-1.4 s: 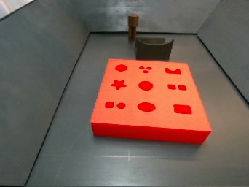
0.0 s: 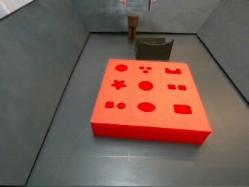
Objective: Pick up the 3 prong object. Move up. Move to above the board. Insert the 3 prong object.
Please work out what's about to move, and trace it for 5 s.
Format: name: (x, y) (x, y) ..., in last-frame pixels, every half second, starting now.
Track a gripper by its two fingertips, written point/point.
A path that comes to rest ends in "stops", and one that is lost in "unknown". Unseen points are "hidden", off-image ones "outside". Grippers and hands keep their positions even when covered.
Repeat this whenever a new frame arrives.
brown three-prong peg: (133, 26) (134, 26) (135, 25) (135, 25) (135, 20) (134, 10) (134, 1) hidden hidden hidden hidden
gripper: (149, 11)/(128, 11) (146, 21)/(128, 23) (140, 25)/(131, 26) (139, 24)/(131, 25) (139, 20)/(130, 21) (139, 9)/(130, 10) outside outside outside outside outside

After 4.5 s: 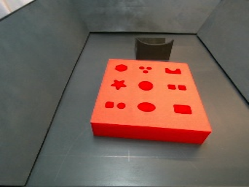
brown three-prong peg: hidden hidden hidden hidden hidden hidden (146, 2) (153, 18) (155, 29) (153, 36) (151, 45)
gripper: outside outside outside outside outside outside outside (163, 19)/(147, 17) (162, 33)/(148, 30) (161, 40)/(148, 36) (160, 49)/(147, 45)

